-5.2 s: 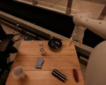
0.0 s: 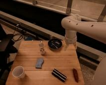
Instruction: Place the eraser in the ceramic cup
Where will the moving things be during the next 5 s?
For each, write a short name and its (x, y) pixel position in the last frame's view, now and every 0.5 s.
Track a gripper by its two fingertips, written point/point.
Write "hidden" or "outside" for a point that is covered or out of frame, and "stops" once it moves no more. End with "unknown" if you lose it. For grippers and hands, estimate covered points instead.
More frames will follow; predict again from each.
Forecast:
robot's right gripper: (65, 50)/(76, 49) (65, 51)/(76, 49) (64, 52)/(75, 50) (64, 54)/(74, 51) (64, 64)/(72, 62) (61, 67)/(69, 64) (58, 72)/(67, 68) (56, 75)/(65, 70) (56, 75)/(64, 70) (55, 75)/(64, 71) (49, 76)/(57, 70)

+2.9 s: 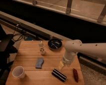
robot's right gripper: (59, 71)/(68, 67) (57, 74)/(66, 70) (56, 75)/(65, 70) (55, 75)/(64, 71) (51, 76)/(59, 70) (47, 75)/(55, 69) (47, 72)/(55, 65) (50, 71)/(58, 65) (52, 71)/(60, 66) (53, 73)/(61, 69) (55, 73)/(60, 70)

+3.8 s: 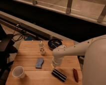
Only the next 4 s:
robot's right gripper: (51, 71)/(59, 66) (53, 72)/(61, 68) (54, 73)/(61, 70) (54, 73)/(60, 70) (54, 73)/(60, 70) (54, 73)/(60, 70) (53, 73)/(62, 69) (53, 71)/(57, 68) (52, 70)/(54, 68)

